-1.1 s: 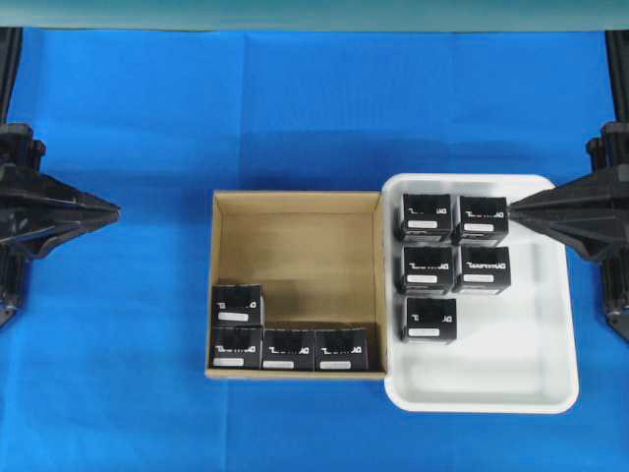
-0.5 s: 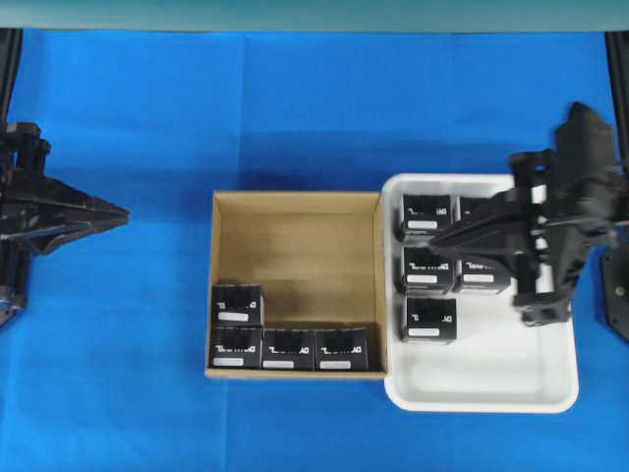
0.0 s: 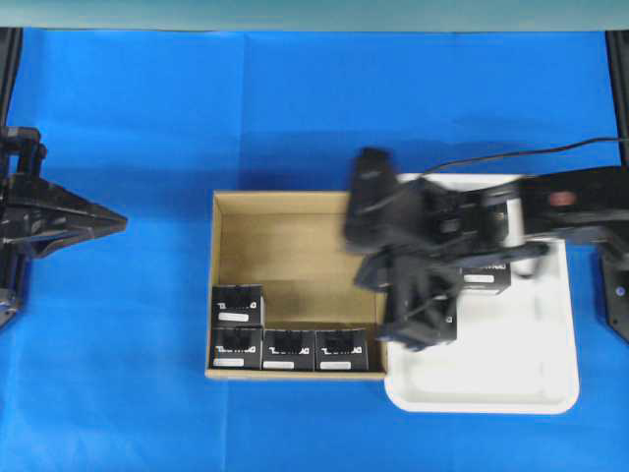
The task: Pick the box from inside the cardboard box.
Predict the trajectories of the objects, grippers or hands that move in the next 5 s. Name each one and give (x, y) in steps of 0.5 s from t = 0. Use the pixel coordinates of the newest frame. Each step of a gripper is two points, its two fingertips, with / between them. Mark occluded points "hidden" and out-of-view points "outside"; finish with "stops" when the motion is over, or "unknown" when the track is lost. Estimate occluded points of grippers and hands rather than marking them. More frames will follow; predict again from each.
small black box with white label: (237, 306) (237, 306) (237, 306) (237, 306) (237, 306) (237, 306) (237, 302) (238, 291) (239, 286) stops
robot's left gripper: (109, 209)/(109, 210) (88, 217)/(88, 217) stops
robot's right gripper: (361, 288)/(361, 284) (307, 296)/(307, 291) (277, 316)/(279, 275) (250, 327)/(248, 258) (239, 331)/(237, 265) (230, 332)/(230, 268) (230, 322)/(231, 258) (229, 300)/(232, 238) (220, 316)/(221, 251) (229, 311)/(228, 247) (237, 322)/(234, 260)

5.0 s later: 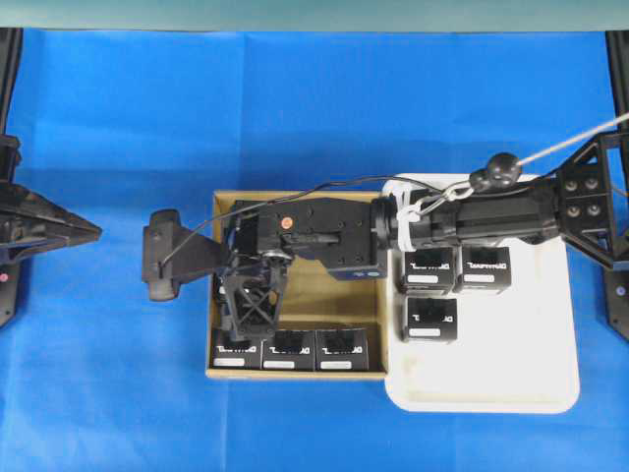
small black box with white label: (241, 286) (253, 271) (266, 256) (306, 250) (436, 284) (496, 321) (491, 328) stops
robot's right gripper: (237, 322)/(235, 260) (235, 316)/(234, 261) (234, 302)/(233, 263) (299, 262)/(299, 216) (444, 317)/(444, 270) (501, 347)/(498, 304) (493, 352)/(491, 311) (483, 352)/(481, 312) (482, 352)/(480, 311) (480, 359)/(477, 305) (475, 360)/(473, 302)

